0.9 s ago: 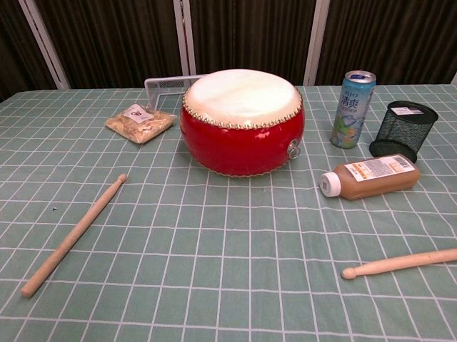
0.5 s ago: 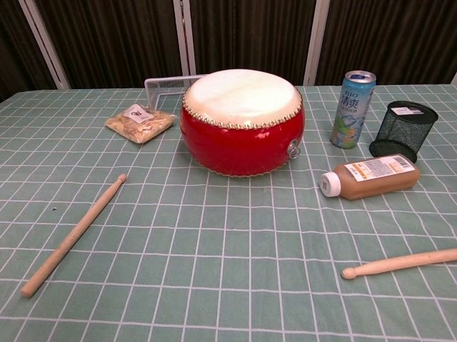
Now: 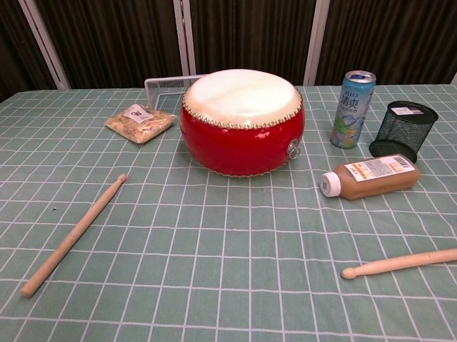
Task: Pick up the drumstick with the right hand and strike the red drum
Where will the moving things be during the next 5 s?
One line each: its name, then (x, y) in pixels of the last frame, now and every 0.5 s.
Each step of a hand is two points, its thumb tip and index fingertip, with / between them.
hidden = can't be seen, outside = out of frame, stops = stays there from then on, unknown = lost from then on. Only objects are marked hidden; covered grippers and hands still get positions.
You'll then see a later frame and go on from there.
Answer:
wooden drumstick: (420, 259) (420, 259) (420, 259) (420, 259) (418, 260) (409, 233) (407, 155) (399, 85) (362, 64) (340, 43) (329, 31)
right robot hand: outside outside outside outside (456, 266)/(453, 244) (456, 240)/(453, 223) (456, 204)/(451, 185) outside (398, 71)/(402, 52) (371, 58)/(377, 40) (361, 49)/(368, 31)

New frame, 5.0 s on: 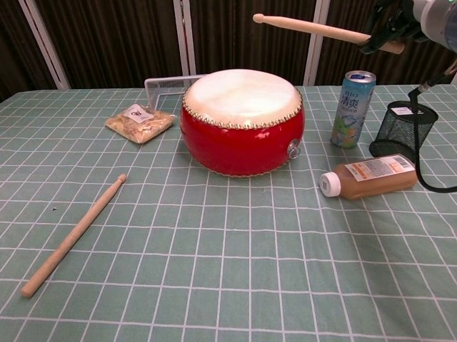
wooden drumstick: (329, 31) (310, 46) (287, 89) (308, 33) (312, 12) (297, 70) (289, 62) (366, 104) (398, 185) (392, 213) (388, 223)
right robot hand: (361, 49)/(368, 31) (342, 61)/(348, 43) (323, 92)/(319, 75) (333, 45)/(338, 28) (336, 32)/(345, 15) (331, 82)/(329, 64) (331, 68)/(327, 49) (417, 111)/(416, 92) (453, 193)/(452, 176) (446, 222)/(446, 206) (446, 222)/(429, 195)

